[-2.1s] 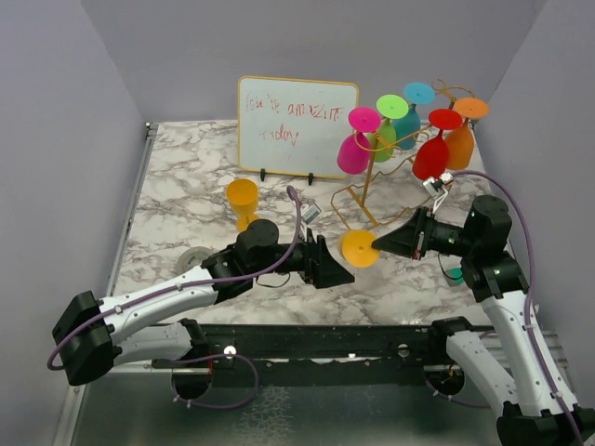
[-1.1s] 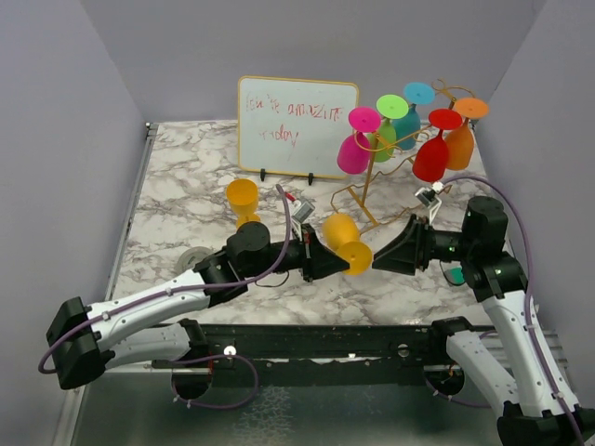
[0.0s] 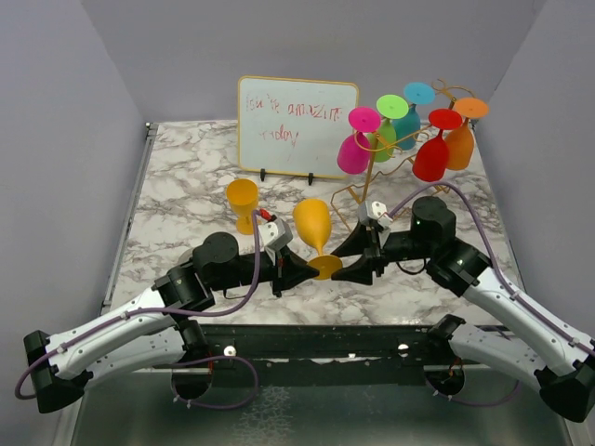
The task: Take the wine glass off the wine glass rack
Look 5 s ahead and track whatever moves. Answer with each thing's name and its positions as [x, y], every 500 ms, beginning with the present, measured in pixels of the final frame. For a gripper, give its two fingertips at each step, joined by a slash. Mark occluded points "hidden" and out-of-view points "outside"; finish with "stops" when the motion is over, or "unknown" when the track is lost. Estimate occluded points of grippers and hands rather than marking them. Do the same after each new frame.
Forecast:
yellow wine glass: [314, 229] [314, 224] [314, 224] [319, 233] [322, 243] [323, 244] [322, 244] [320, 246] [316, 240] [299, 226] [269, 218]
robot's left gripper: [319, 271]/[319, 271] [319, 269]/[319, 269] [305, 260]/[316, 280] [301, 246]/[318, 274] [290, 201]/[303, 228] [311, 217]/[311, 237] [318, 231]/[318, 237] [319, 240]/[319, 240] [317, 240]/[317, 240] [304, 236]/[304, 236] [279, 243]/[279, 243]
robot's right gripper: [332, 276]/[330, 257] [326, 273]/[326, 271] [329, 275]/[329, 274] [337, 276]/[337, 275] [342, 284]/[342, 283] [345, 283]/[345, 282] [345, 283]/[345, 282] [346, 283]/[345, 281] [347, 284]/[344, 274] [350, 287]/[348, 275] [355, 247]/[366, 237]

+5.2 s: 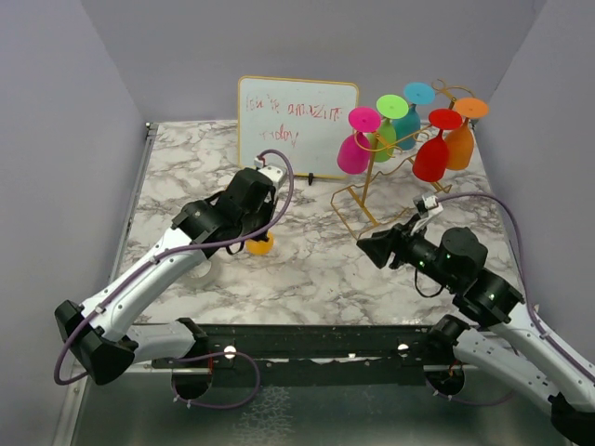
yellow wine glass: [257, 215] [215, 204] [198, 180] [209, 171] [214, 175] stops
robot's left gripper: [266, 226]/[266, 226] [228, 214]/[228, 214] [198, 171]/[198, 171] [222, 174]/[222, 174] [229, 170]/[229, 170] [223, 172]/[238, 173] [207, 157]/[239, 161] [194, 188]/[229, 193] [207, 219]/[239, 224] [217, 218]/[247, 226] [222, 228]/[250, 233]
robot's right gripper: [358, 241]/[371, 234] [370, 235]/[386, 233] [375, 233]/[392, 231] [408, 222]/[431, 222] [418, 218]/[443, 219] [410, 216]/[437, 217] [397, 215]/[425, 217] [378, 222]/[407, 226] [368, 218]/[398, 226] [404, 205]/[434, 220] [418, 187]/[439, 209]

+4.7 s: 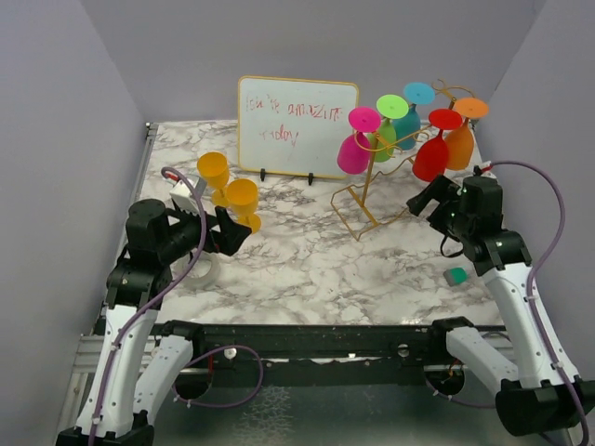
robot's left gripper: [222, 219]/[250, 228] [220, 231]/[248, 236] [217, 225]/[246, 231] stops
robot's right gripper: [411, 201]/[439, 219] [431, 169]/[450, 194] [460, 128]/[474, 155] [454, 124]/[458, 142] [454, 123]/[456, 136] [457, 123]/[458, 133] [456, 123]/[457, 130] [457, 124]/[457, 129] [457, 124]/[458, 127] [458, 124]/[458, 124] [463, 122]/[463, 123]

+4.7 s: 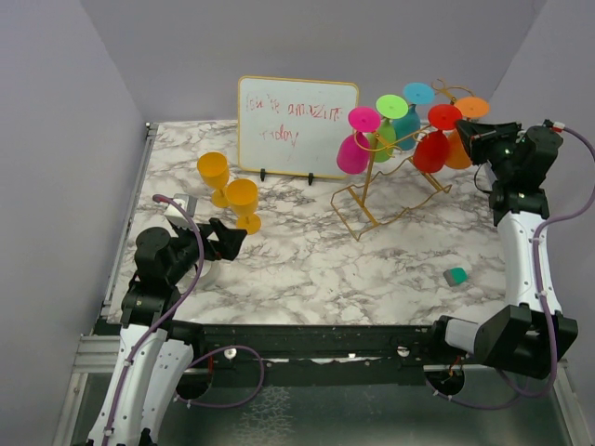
red wine glass: [432, 147] [437, 148] [443, 152] [445, 153] [449, 158] [444, 183] [421, 208] [386, 222] [363, 231] [356, 231] [349, 231]
robot's left gripper: [216, 225]/[245, 229] [216, 225]/[245, 229] [217, 225]/[245, 229] [217, 225]/[245, 229] [216, 225]/[244, 228] [216, 225]/[244, 228] [228, 227]/[253, 231] [278, 232]/[296, 244] [339, 235]/[353, 248] [352, 241]/[354, 242] [354, 246]/[354, 246]
robot's right gripper: [458, 123]/[458, 123] [465, 123]/[465, 123] [472, 126]/[472, 126] [473, 129]/[473, 129] [477, 134]/[477, 134] [470, 167]/[470, 167] [429, 197]/[429, 197] [400, 209]/[400, 209] [381, 225]/[381, 225] [372, 237]/[372, 237] [372, 249]/[372, 243]

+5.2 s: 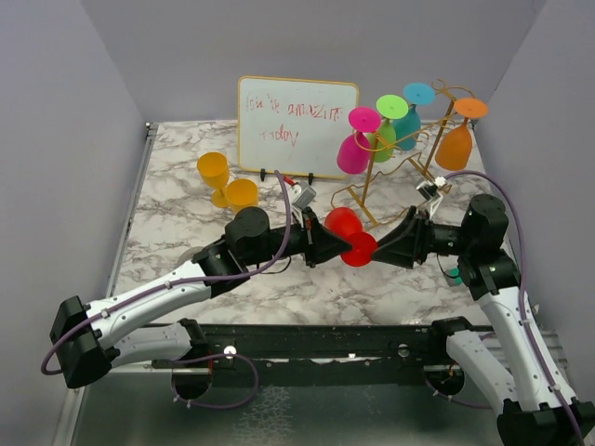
red wine glass: [347, 231] [344, 232] [344, 235] [343, 241] [338, 246] [316, 253] [308, 258] [312, 261] [315, 259] stops
robot's left gripper: [352, 244]/[352, 244] [349, 246]/[349, 246] [349, 247]/[349, 247] [343, 249]/[344, 251] [299, 225]/[325, 245] [245, 213]/[280, 216] [252, 212]/[283, 217] [287, 215]/[305, 234] [301, 222]/[314, 236] [311, 234]/[310, 252] [313, 244]/[309, 256]
robot's right gripper: [372, 255]/[371, 248] [365, 259]/[364, 255] [354, 261]/[354, 260] [348, 263]/[348, 263] [340, 271]/[340, 271] [311, 297]/[311, 297] [317, 299]/[317, 298] [328, 305]/[328, 305] [332, 302]/[332, 302] [335, 299]/[335, 298] [337, 296]/[337, 295]

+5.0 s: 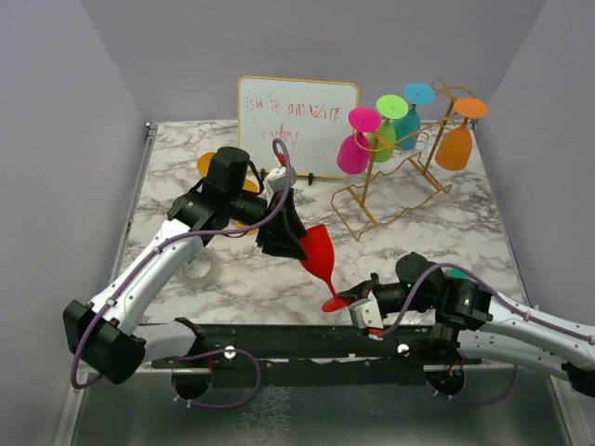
red wine glass: [319, 256] [316, 258] [314, 258] [304, 246] [293, 221] [291, 186] [272, 174] [261, 170] [261, 174] stops
robot's left gripper: [313, 243]/[309, 256] [314, 253]/[314, 254] [313, 257]/[313, 257] [310, 251]/[310, 252] [303, 218]/[303, 218] [303, 189]/[303, 189] [288, 172]/[288, 172] [275, 166]/[275, 166] [272, 166]/[272, 166] [271, 169]/[271, 169] [262, 175]/[270, 175]
robot's right gripper: [337, 296]/[337, 295] [338, 296]/[337, 296] [339, 298]/[336, 287] [340, 298]/[339, 279] [338, 285]/[346, 259] [353, 231]/[382, 224] [375, 234]/[398, 240] [377, 239]/[401, 246] [406, 235]/[428, 242] [404, 238]/[430, 245] [394, 240]/[423, 246]

